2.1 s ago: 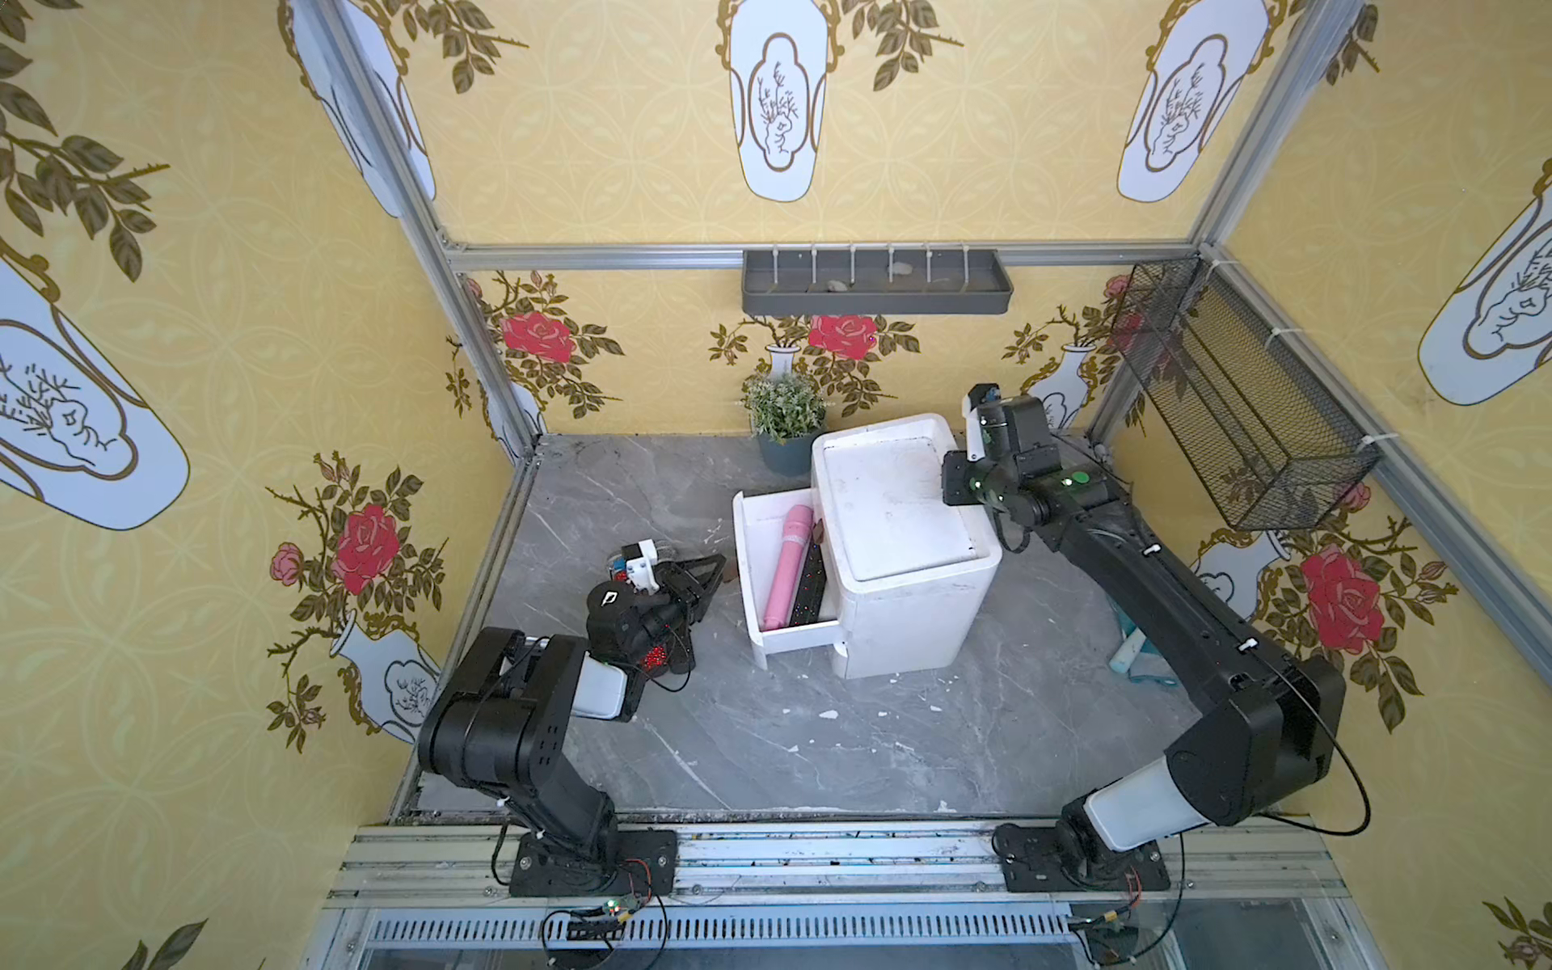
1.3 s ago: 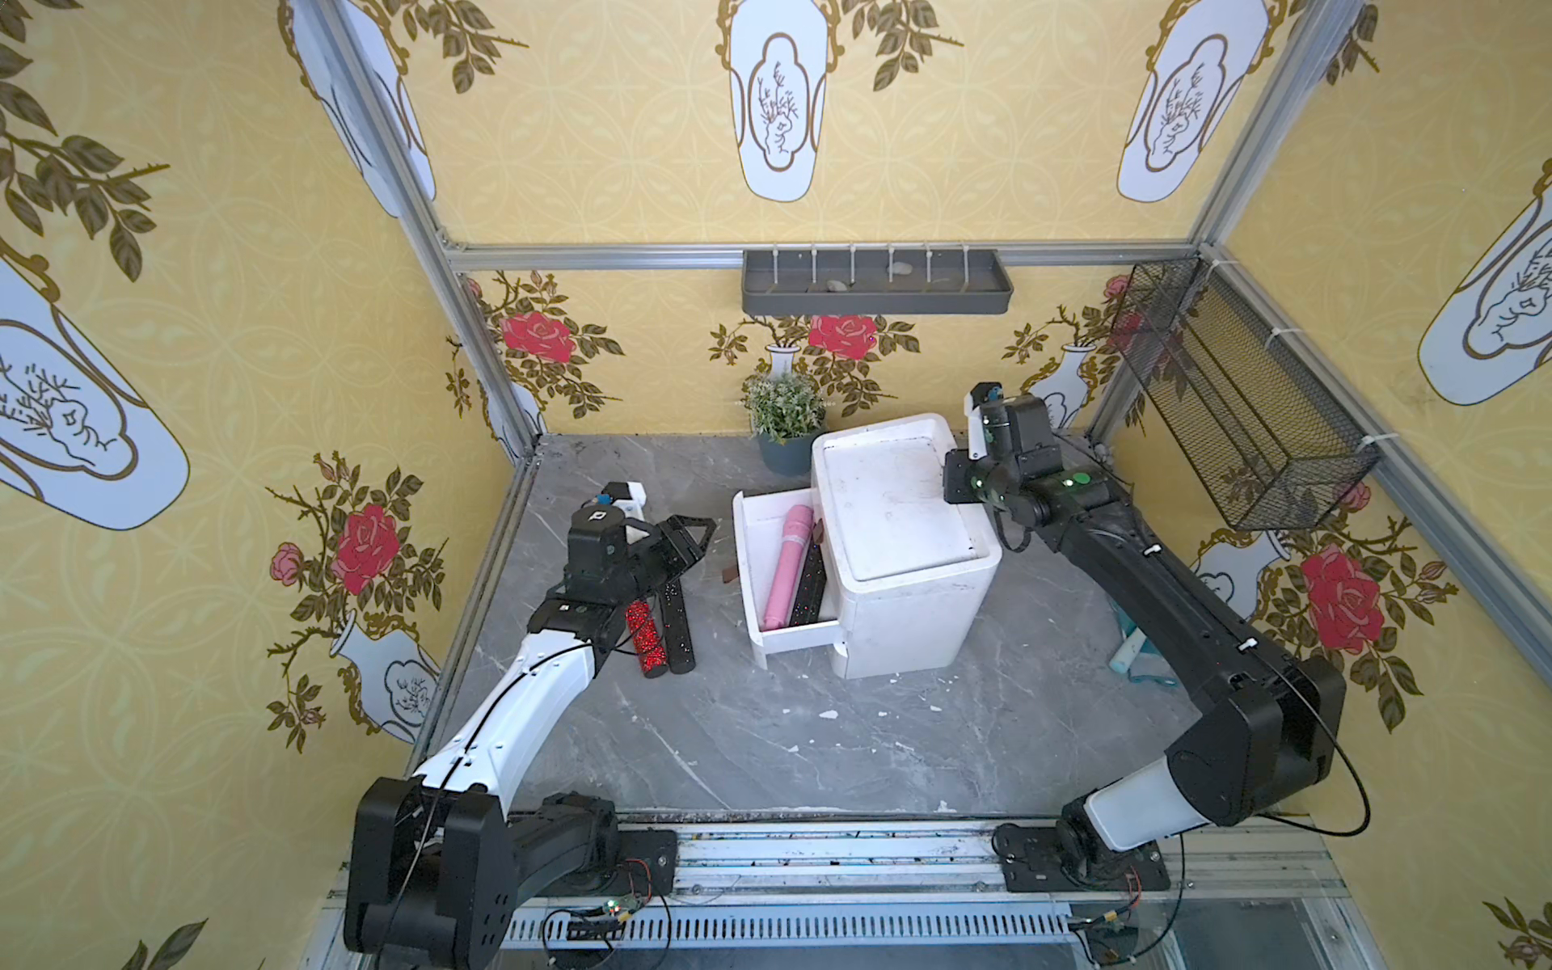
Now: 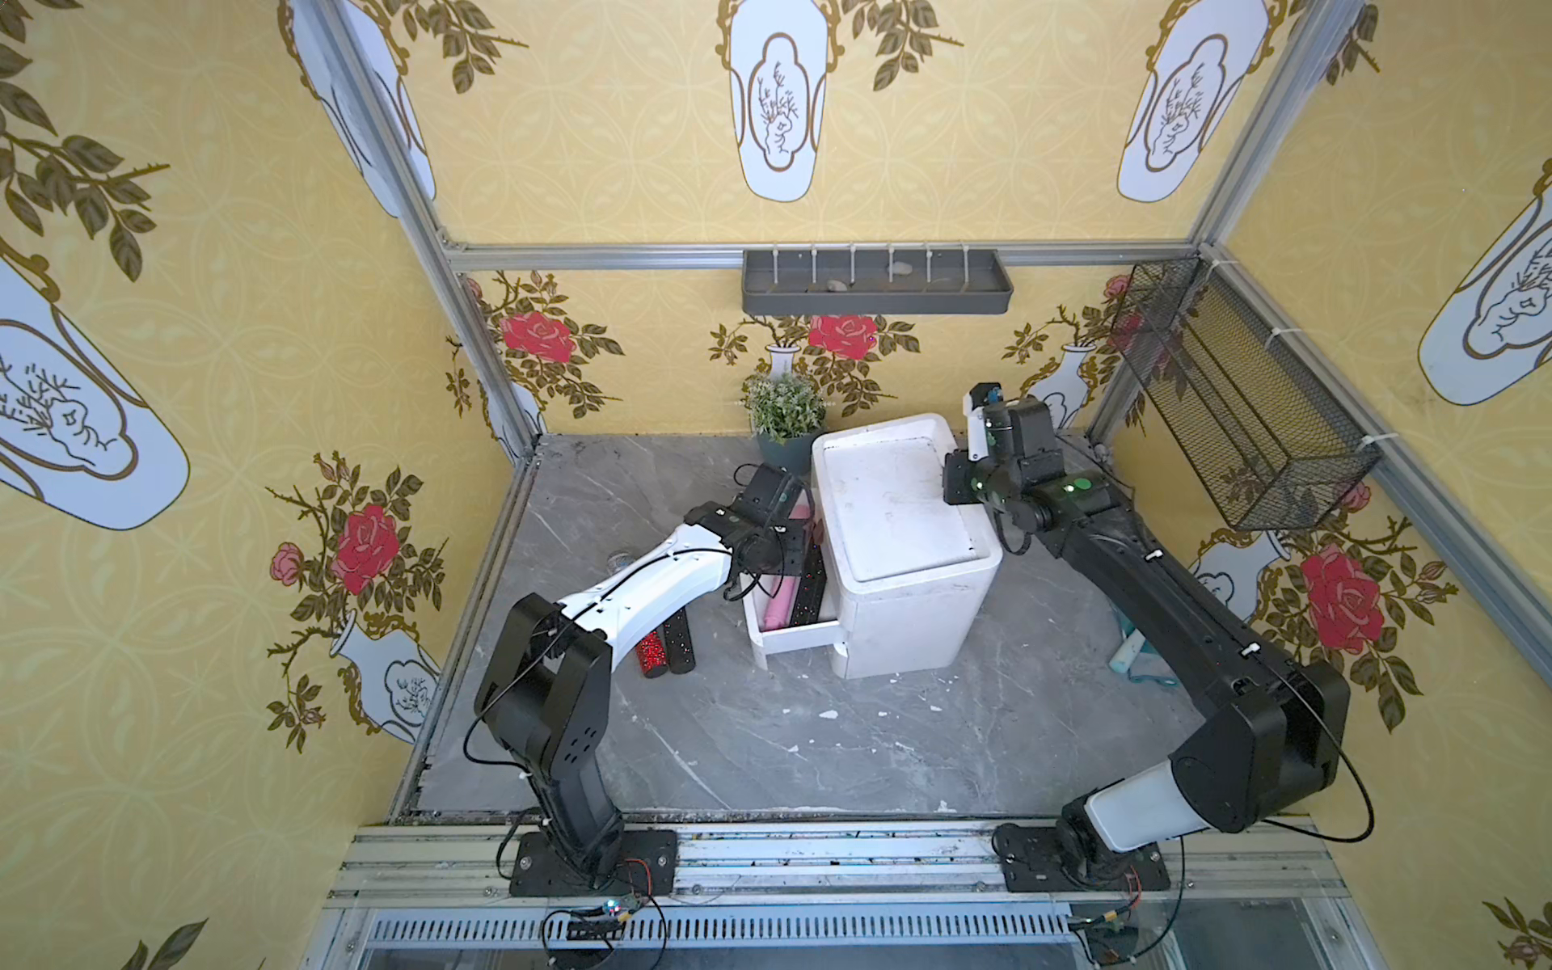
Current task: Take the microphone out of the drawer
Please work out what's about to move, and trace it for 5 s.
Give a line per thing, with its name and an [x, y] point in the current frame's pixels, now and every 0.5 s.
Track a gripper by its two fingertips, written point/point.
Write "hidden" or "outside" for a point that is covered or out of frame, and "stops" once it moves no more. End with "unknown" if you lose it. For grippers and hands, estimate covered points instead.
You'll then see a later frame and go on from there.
pink microphone: [788, 565] [788, 565] [788, 565] [784, 565] [750, 560] [708, 554] [667, 548] [628, 590] [598, 622] [605, 619] [611, 623]
left gripper: [808, 541]/[798, 572] [810, 559]/[784, 572] [804, 574]/[777, 576] [799, 577]/[772, 577] [765, 567]/[739, 569] [725, 555]/[698, 558] [684, 543]/[657, 548] [642, 581]/[615, 590] [610, 610]/[583, 622] [618, 604]/[590, 617] [625, 601]/[593, 618]

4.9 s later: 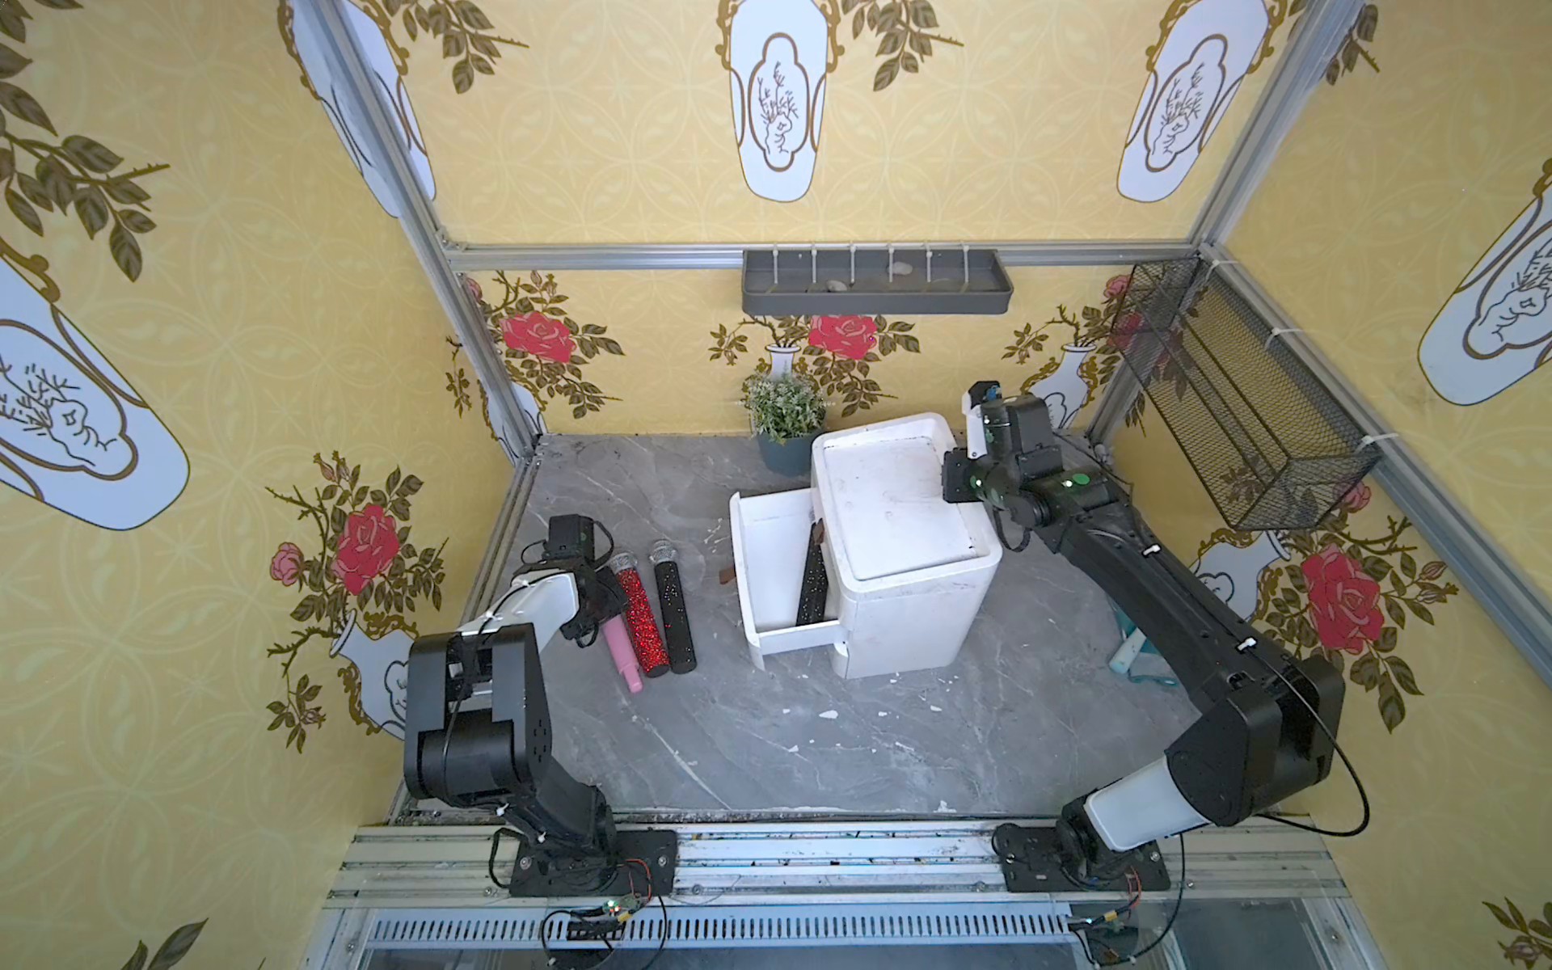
left gripper: [626, 604]/[592, 621] [623, 589]/[597, 609] [722, 548]/[704, 574] [803, 517]/[794, 549] [816, 532]/[808, 566] [820, 554]/[806, 582] [824, 577]/[799, 595] [822, 589]/[795, 597] [822, 589]/[795, 597] [812, 589]/[786, 594] [808, 587]/[780, 592]

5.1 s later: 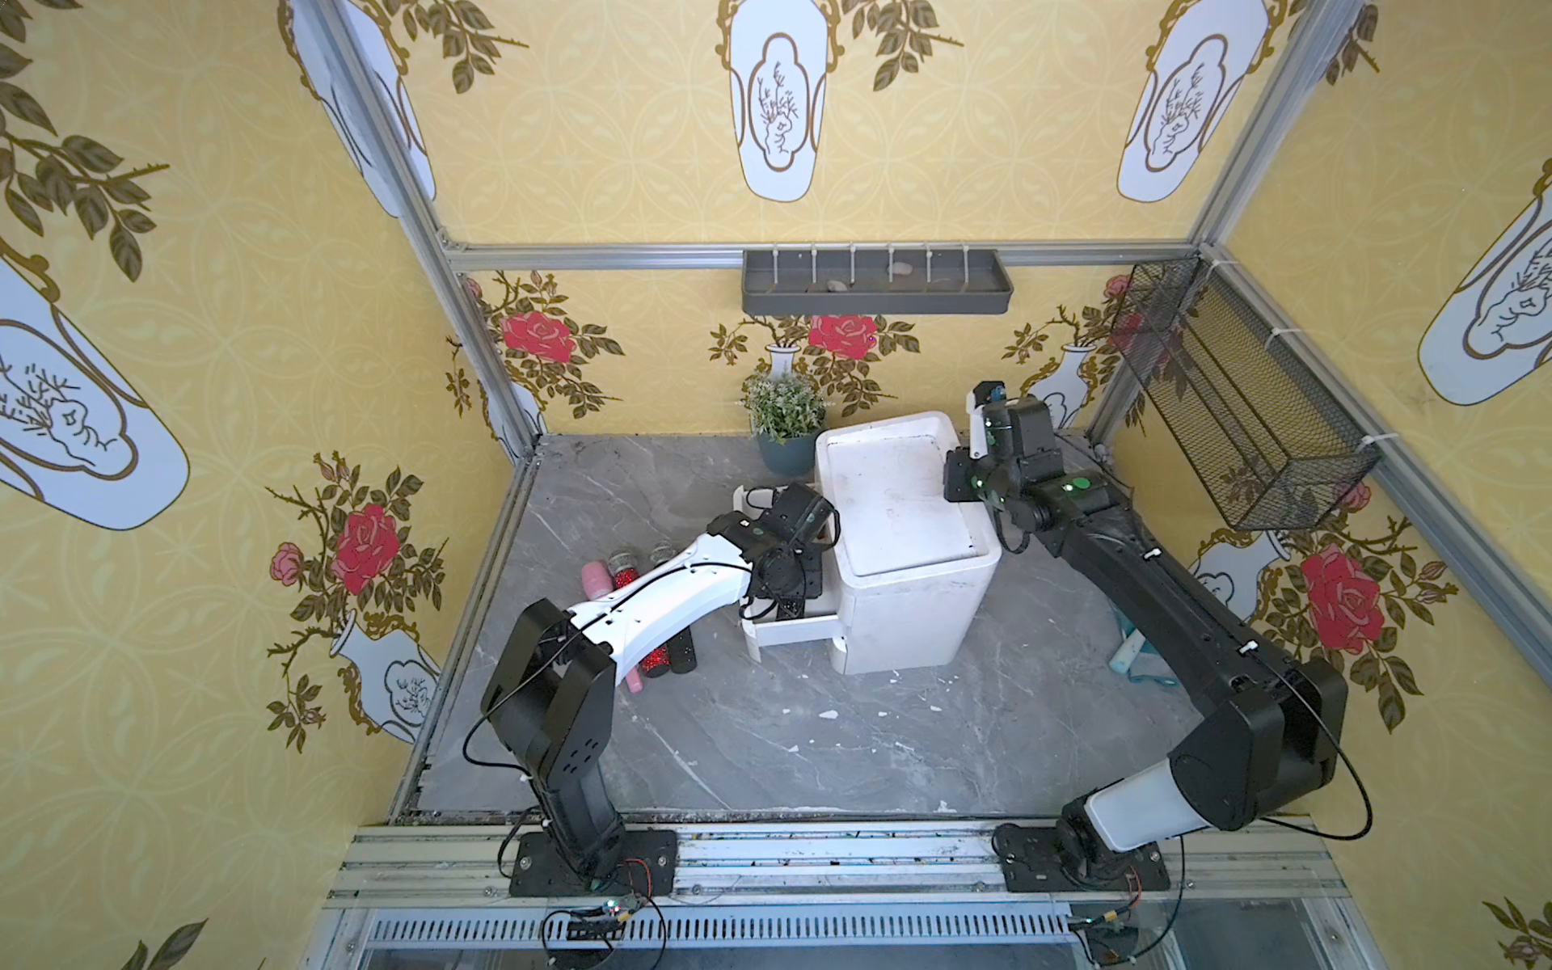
black glitter microphone: [791, 555] [788, 553] [778, 531] [727, 515] [665, 515] [579, 573] [576, 600] [573, 627] stops
left gripper: [808, 587]/[778, 592] [805, 584]/[778, 589] [800, 572]/[774, 580] [752, 560]/[725, 569] [693, 560]/[666, 570] [610, 603]/[586, 615] [605, 623]/[581, 637] [600, 643]/[576, 658] [604, 646]/[576, 663] [615, 638]/[585, 659] [649, 604]/[624, 630]

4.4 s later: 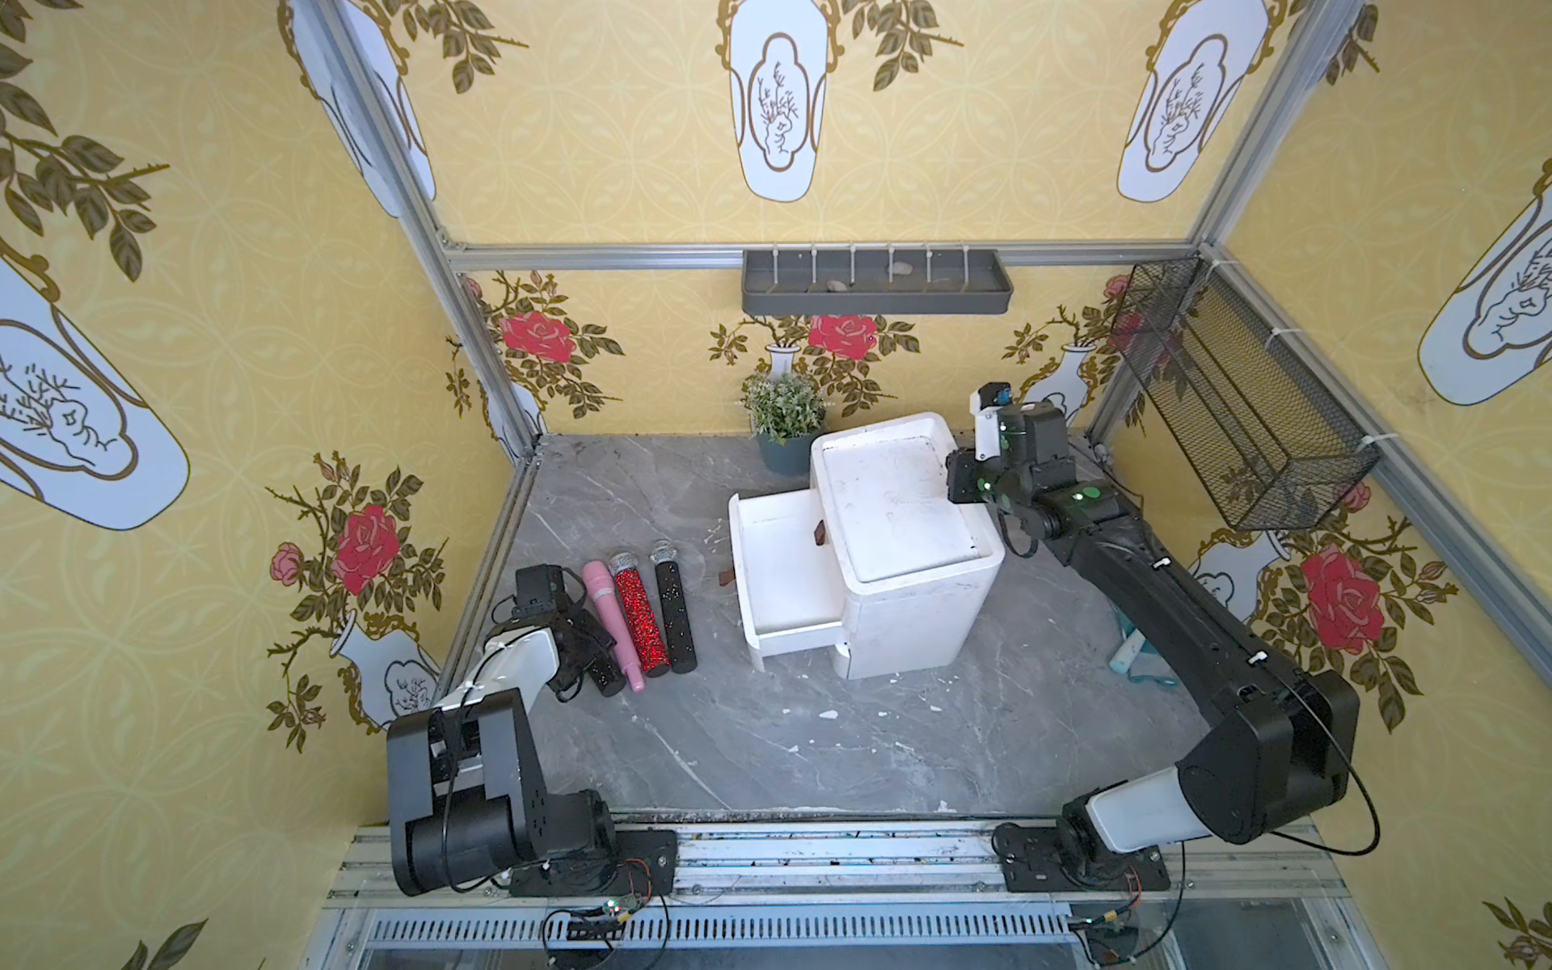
white drawer with brown handle: [793, 572] [793, 572] [793, 572] [799, 571] [810, 570] [850, 567] [866, 565] stops
left gripper: [609, 645]/[577, 664] [643, 611]/[616, 635] [677, 577]/[655, 606] [725, 566]/[713, 583] [749, 555]/[744, 565] [800, 545]/[795, 555] [813, 541]/[808, 550] [804, 558]/[796, 572] [806, 572]/[797, 589] [816, 575]/[806, 594] [822, 576]/[813, 595]

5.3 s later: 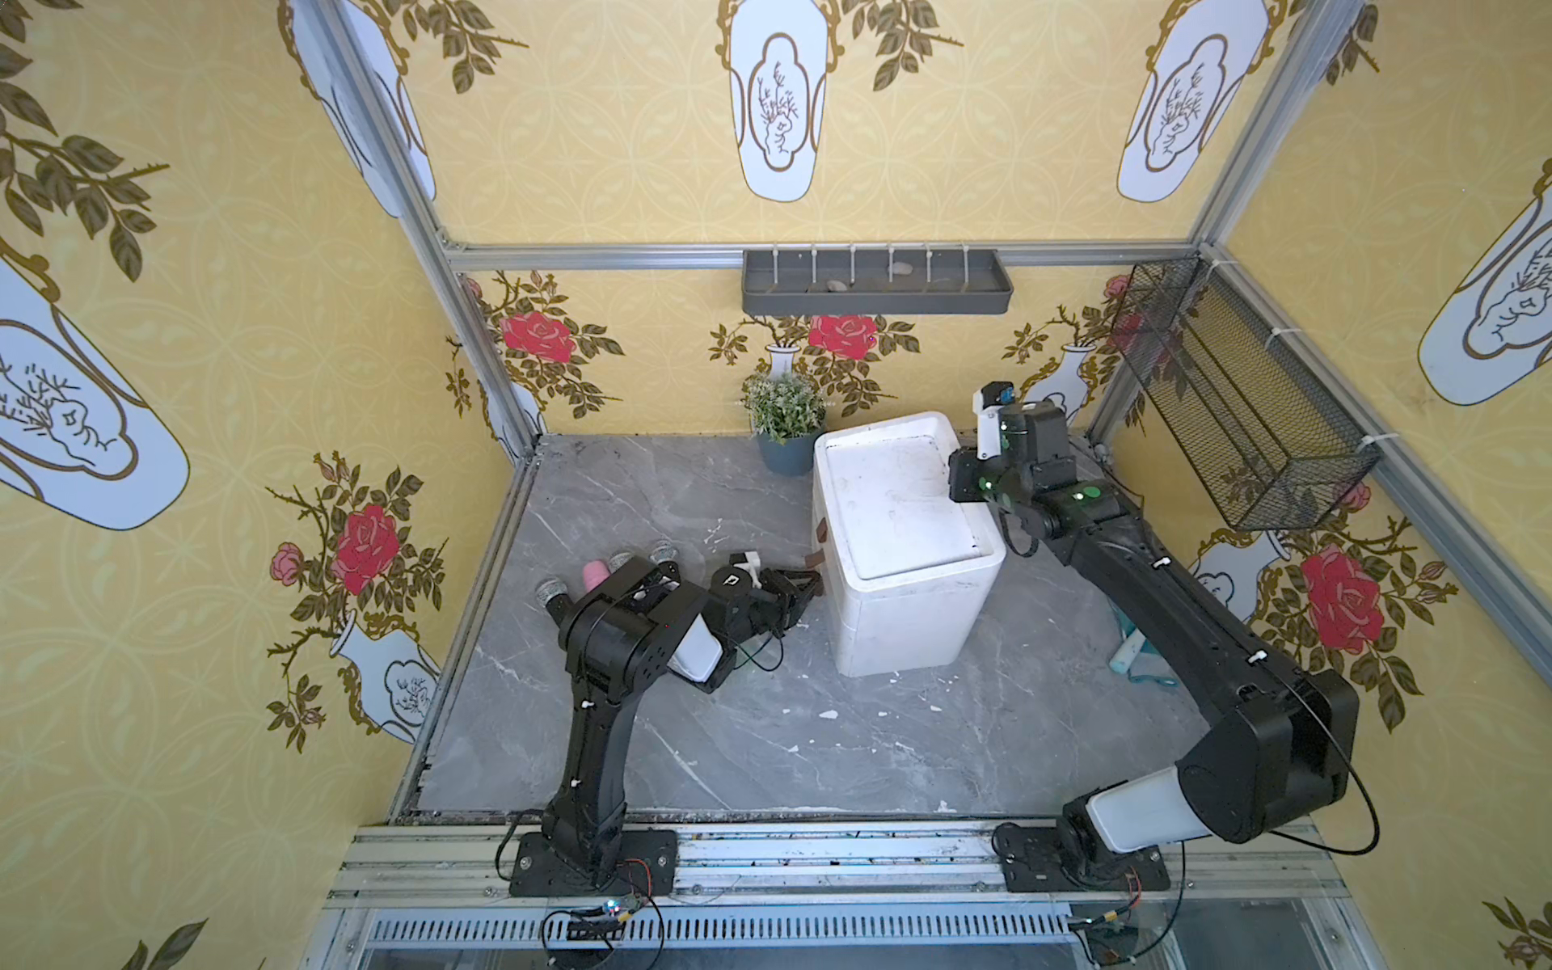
red glitter microphone: hidden hidden hidden hidden [826, 597] [812, 597] [798, 598] [790, 599] stops
white drawer with brown handle: [861, 594] [861, 594] [861, 594] [847, 594] [829, 595] [815, 597] [804, 598] stops
left gripper: [822, 575]/[815, 592] [822, 577]/[817, 587] [820, 577]/[815, 587] [806, 580]/[801, 590] [784, 583]/[779, 593] [764, 587]/[759, 597] [750, 590]/[745, 600] [740, 593]/[735, 603] [736, 586]/[730, 604] [745, 559]/[734, 588] [770, 538]/[759, 567]

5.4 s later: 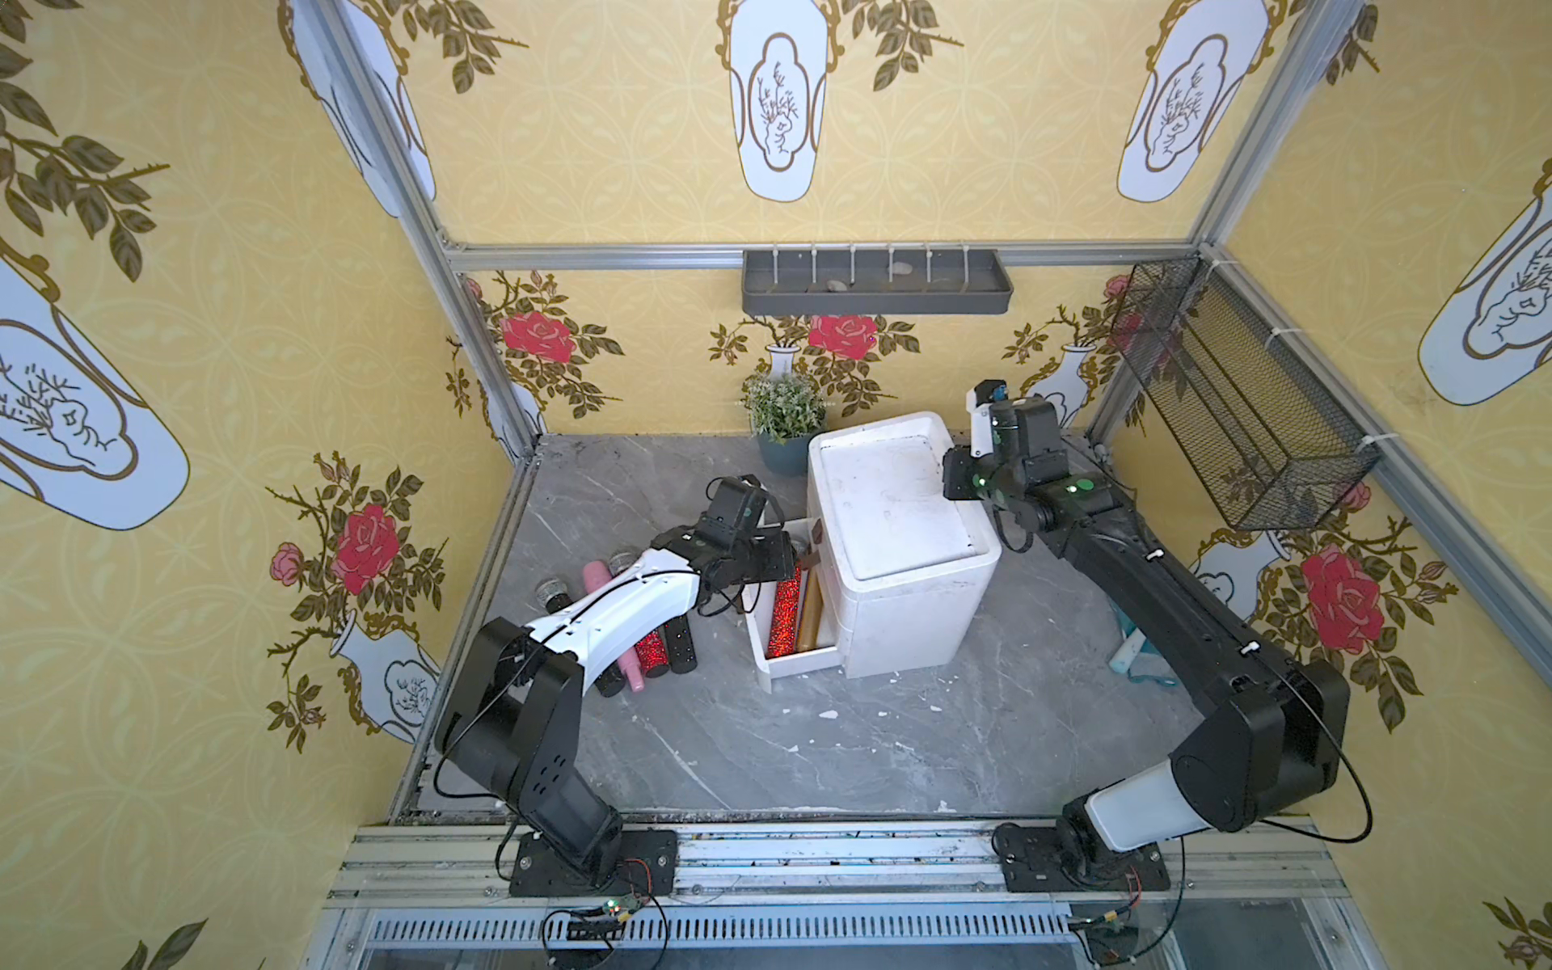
red glitter microphone: [786, 599] [786, 599] [786, 599] [786, 599] [784, 599] [778, 596] [777, 586] [751, 569] [655, 596] [565, 645] [549, 663]
left gripper: [795, 546]/[786, 577] [806, 565]/[781, 582] [807, 581]/[776, 589] [802, 590]/[774, 592] [799, 592]/[772, 592] [793, 588]/[766, 588] [791, 576]/[764, 579] [766, 559]/[739, 564] [667, 586]/[640, 595] [575, 633]/[550, 649] [556, 649]/[534, 666]

